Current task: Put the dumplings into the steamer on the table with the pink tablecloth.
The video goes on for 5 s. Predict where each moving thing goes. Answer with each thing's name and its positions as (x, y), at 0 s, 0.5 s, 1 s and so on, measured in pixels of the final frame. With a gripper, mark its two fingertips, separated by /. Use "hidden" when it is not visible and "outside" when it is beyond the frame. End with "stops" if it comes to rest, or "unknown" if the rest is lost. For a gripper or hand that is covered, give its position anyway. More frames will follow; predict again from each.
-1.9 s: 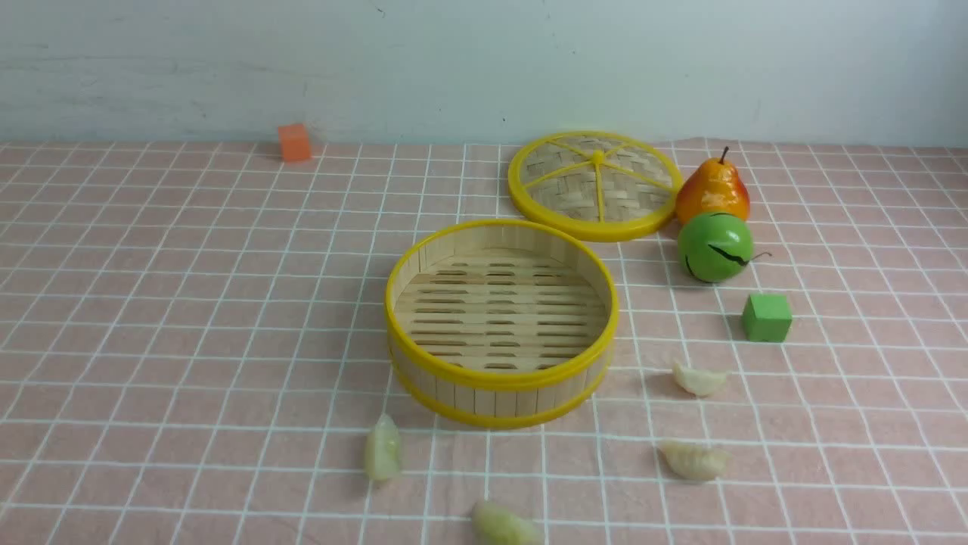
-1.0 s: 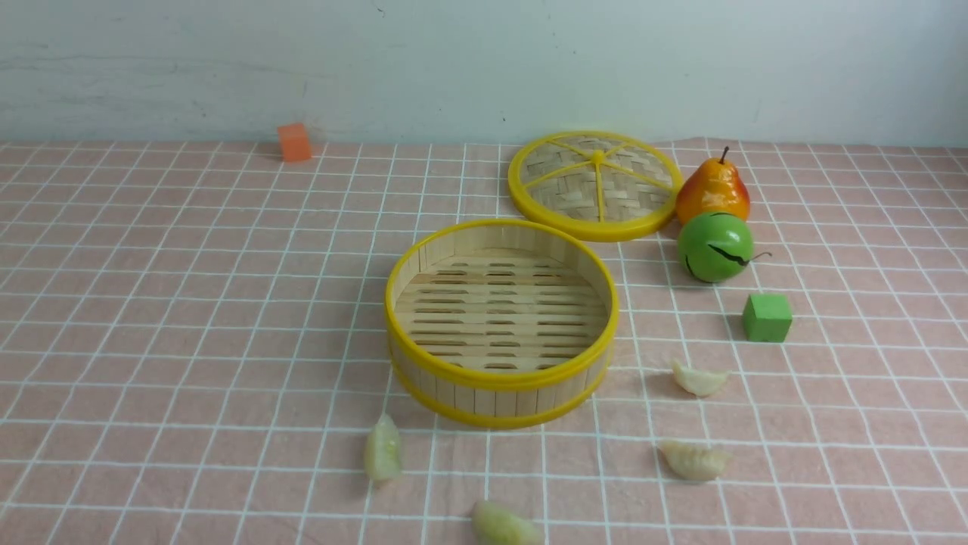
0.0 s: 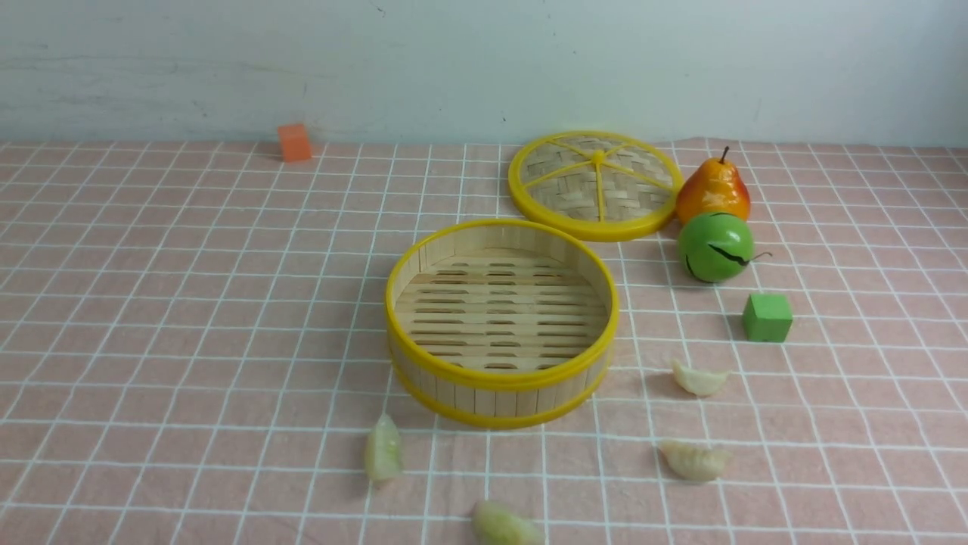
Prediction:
pale green dumpling: (384, 450) (384, 450) (384, 450) (384, 450) (384, 450) (384, 450) (384, 450) (375, 459) (420, 379) (457, 315) hidden
robot's left gripper: outside outside outside outside (38, 464)/(38, 464) (140, 464)/(144, 464) (302, 429)/(369, 441) (373, 453)/(400, 456) (438, 283)/(466, 286) (435, 286)/(489, 295) (429, 236)/(479, 271)
robot's right gripper: outside outside outside outside outside (779, 503)/(779, 503) outside outside outside outside (747, 466)/(765, 438)

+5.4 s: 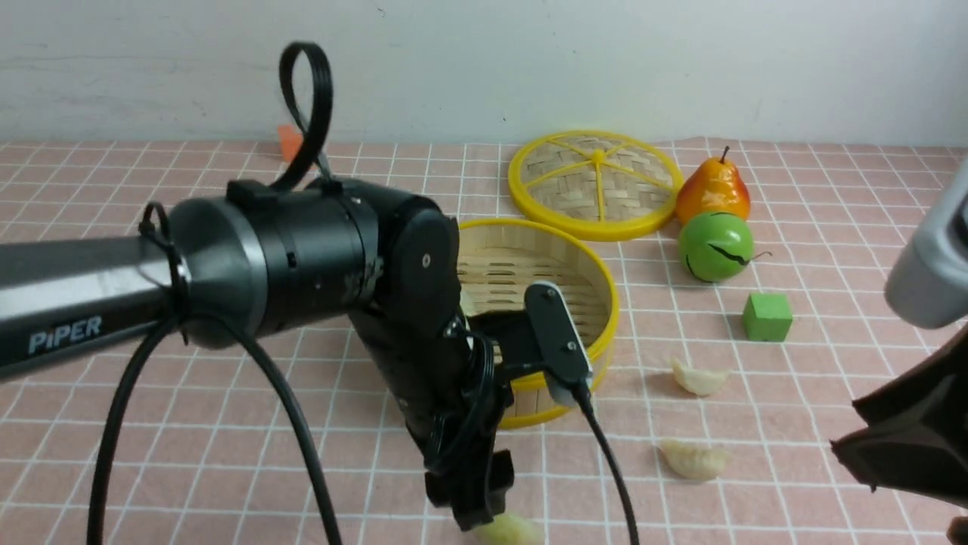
pale green dumpling: (505, 525) hidden (517, 277) (514, 296) (510, 321) stops
cream dumpling: (694, 460) (694, 460) (694, 460) (694, 460) (694, 460) (694, 460) (694, 460) (655, 388) (606, 297) (569, 286) (552, 312)
robot's left gripper: (483, 445)/(497, 507) (523, 507)/outside (542, 406)/(559, 425) (525, 264)/(547, 266) (499, 252)/(556, 258) (379, 49)/(379, 49) (209, 316)/(209, 316) (92, 527)/(92, 527) (89, 514)/(89, 514) (98, 510)/(98, 510) (91, 502)/(91, 502)
robot's right gripper: (843, 457)/(866, 419) (852, 497)/(876, 459) (857, 489)/(882, 452) (852, 488)/(877, 452) (884, 422)/(910, 400) (794, 392)/(794, 392) (720, 469)/(727, 454) (692, 486)/(700, 441) (603, 286)/(618, 272) (542, 312)/(558, 303) (583, 280)/(625, 249)

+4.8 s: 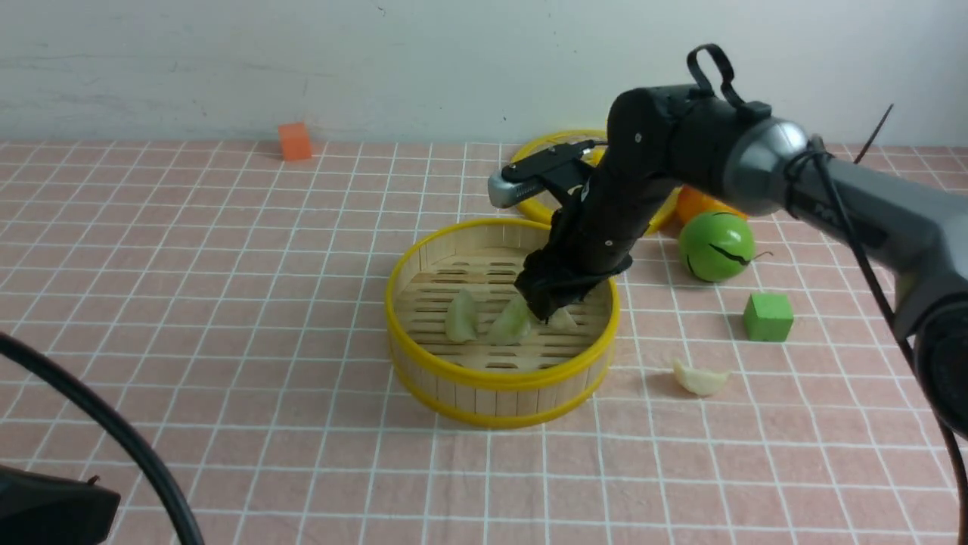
white dumpling: (699, 378) (699, 378) (702, 380) (612, 334) (530, 321) (495, 351) (489, 357) stops
robot's left gripper: (97, 510)/(97, 510) (96, 491)/(96, 491) (104, 491)/(104, 491) (115, 490)/(115, 490) (116, 464)/(116, 464) (60, 539)/(60, 539) outside stops
robot's right gripper: (536, 313)/(570, 293) (684, 334)/(721, 297) (687, 399)/(713, 366) (644, 329)/(660, 311) (474, 365)/(490, 345) (495, 332)/(524, 297) (637, 174)/(637, 174) (824, 256)/(825, 255) (913, 339)/(915, 336) (936, 396)/(936, 396) outside

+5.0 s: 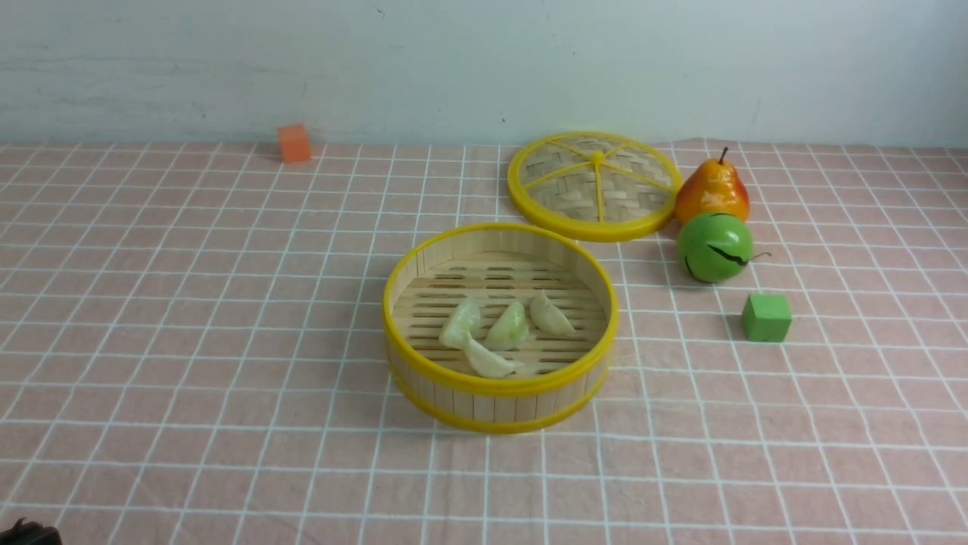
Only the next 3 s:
robot's left gripper: outside (38, 543)/outside (36, 543)/outside (18, 501)/(20, 501) outside outside outside

